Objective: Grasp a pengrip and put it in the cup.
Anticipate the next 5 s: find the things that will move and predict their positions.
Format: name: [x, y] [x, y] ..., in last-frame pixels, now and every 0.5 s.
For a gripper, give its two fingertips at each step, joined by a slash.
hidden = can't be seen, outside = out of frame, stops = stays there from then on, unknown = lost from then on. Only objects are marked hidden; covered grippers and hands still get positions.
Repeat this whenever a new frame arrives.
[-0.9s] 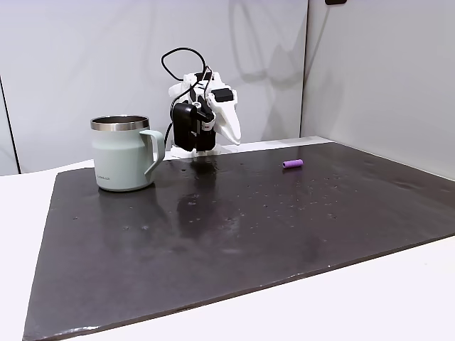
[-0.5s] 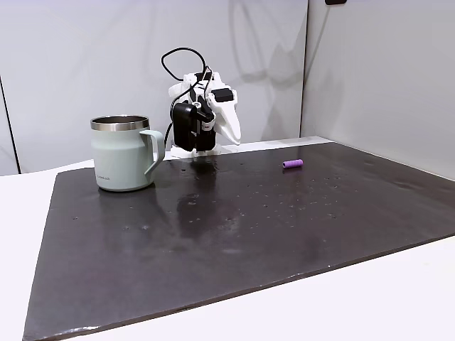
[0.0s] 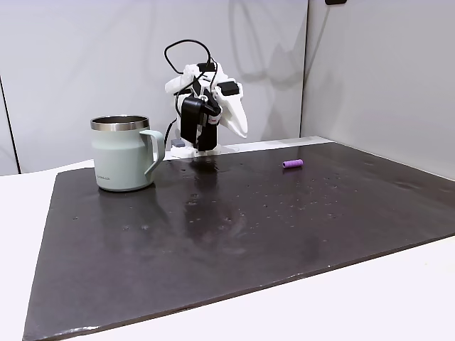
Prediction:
purple pen grip: [292, 163] [292, 163] [292, 163] [292, 163] [292, 163] [292, 163] [293, 163] [305, 112] [284, 78] [223, 69] [157, 76]
white robot gripper: [246, 134]/[244, 137] [268, 112]/[263, 115] [280, 124]/[273, 124] [289, 144]/[280, 140] [297, 158]/[287, 152] [295, 167]/[286, 159] [292, 167]/[287, 162] [305, 115]/[300, 112] [284, 80]/[279, 78] [221, 70]/[219, 68] [154, 77]/[156, 74]

